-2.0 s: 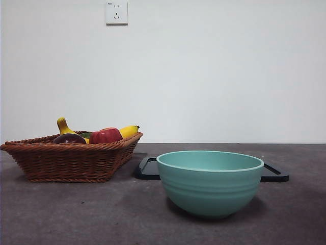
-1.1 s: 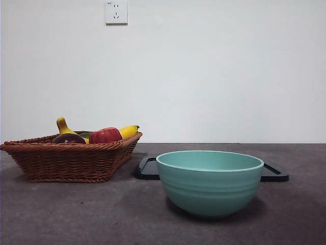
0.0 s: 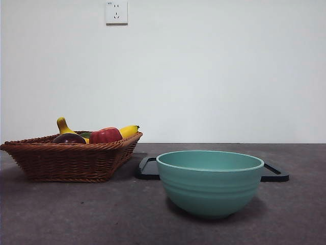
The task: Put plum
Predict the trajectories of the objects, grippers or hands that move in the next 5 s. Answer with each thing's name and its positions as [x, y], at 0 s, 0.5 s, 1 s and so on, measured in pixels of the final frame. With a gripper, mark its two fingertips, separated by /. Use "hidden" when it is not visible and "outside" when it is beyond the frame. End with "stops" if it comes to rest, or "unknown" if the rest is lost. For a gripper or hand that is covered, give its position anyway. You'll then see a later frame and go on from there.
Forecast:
dark red plum: [69, 149] [69, 149] [69, 149] [69, 149] [69, 149] [69, 149] [69, 143] [89, 104] [163, 69] [202, 157] [208, 173]
left gripper: outside outside outside [15, 31]/[49, 9] [52, 112]/[84, 107] [55, 147]/[87, 145] [56, 147]/[85, 146] [77, 107]/[105, 104] [152, 80]/[180, 67] [188, 164]/[224, 171] [193, 179]/[229, 188]

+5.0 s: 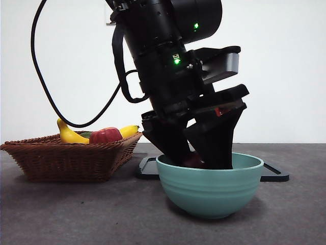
dark red plum: [208, 174] [209, 175] [209, 175] [209, 175] [209, 175] [209, 175] [210, 175] [198, 117] [200, 132] [202, 148] [201, 150]
teal bowl: [210, 184] [210, 184] [210, 184] [210, 184] [210, 184] [210, 184] [211, 184] [196, 123] [198, 136] [200, 153] [200, 154]
left gripper: [194, 180]/[229, 188] [186, 164]/[226, 171] [113, 44]/[143, 24] [0, 37]/[15, 16] [0, 59]/[6, 39] stops
right gripper: outside outside outside outside outside [236, 117]/[269, 135] [234, 165]/[247, 170] [218, 117]/[224, 119] [218, 132]/[222, 133] [216, 145]/[229, 148] [226, 82]/[247, 86]

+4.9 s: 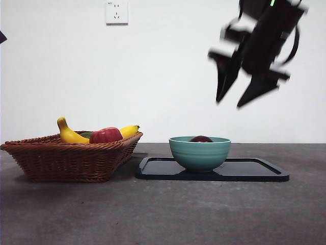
dark red plum: [201, 150] [201, 150] [201, 150] [201, 150] [201, 150] [201, 150] [201, 150] [201, 150] [199, 150] [201, 84] [188, 9]
left gripper: [0, 59]/[6, 39] [0, 59]/[6, 39] [0, 55]/[13, 35] [12, 52]/[30, 27] [76, 47]/[112, 10] [157, 78]/[190, 58] [186, 126]/[220, 118] [185, 145]/[218, 144] [186, 151]/[213, 149] [188, 84]/[217, 80] [175, 10]/[203, 3]
right gripper: [218, 103]/[238, 108] [260, 0]/[282, 6] [285, 0]/[309, 2] [289, 0]/[313, 3] [290, 0]/[314, 3] [294, 0]/[317, 5] [298, 0]/[321, 7] [301, 0]/[323, 8] [301, 0]/[323, 8] outside outside

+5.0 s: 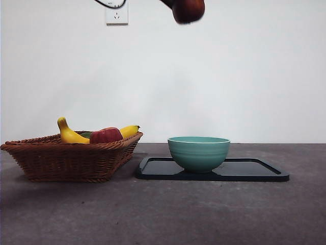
dark red plum: [188, 9] hidden hidden hidden [57, 104] [69, 145] [74, 147] [78, 148] stops
left gripper: [175, 10]/[203, 3] outside outside outside [43, 103]/[75, 101] [54, 145]/[86, 145] [49, 128]/[84, 124] [36, 64]/[71, 41] [12, 26]/[44, 1] [11, 14]/[40, 0] [19, 7]/[47, 0]
right gripper: outside outside outside outside outside outside outside outside [290, 0]/[317, 2] [277, 13]/[304, 26] [247, 56]/[273, 72]

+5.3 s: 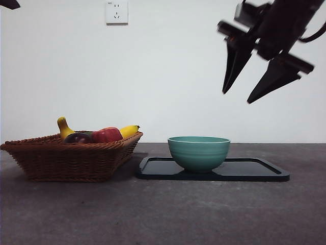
teal bowl: [199, 154] [199, 154] [205, 116] [218, 79] [221, 111] [210, 175] [212, 185] stops
right gripper: [224, 93]/[249, 103] [217, 139]/[233, 145] [225, 112]/[234, 116] [242, 75]/[248, 77] [245, 102]/[254, 105] [228, 163]/[243, 165] [225, 151]/[251, 154] [239, 49]/[267, 69] [255, 4]/[282, 31] [257, 0]/[287, 16] [254, 0]/[283, 13]

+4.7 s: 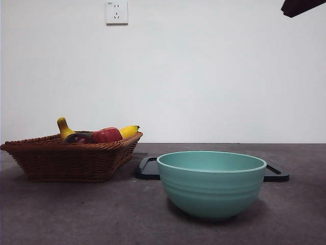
right gripper: [255, 0]/[285, 14] [253, 0]/[282, 13] [252, 0]/[281, 12] [252, 0]/[281, 12] [252, 0]/[281, 12] [252, 0]/[281, 12] [252, 0]/[281, 12] [252, 0]/[281, 12] [252, 0]/[281, 12] [254, 0]/[283, 11] [260, 0]/[289, 7]

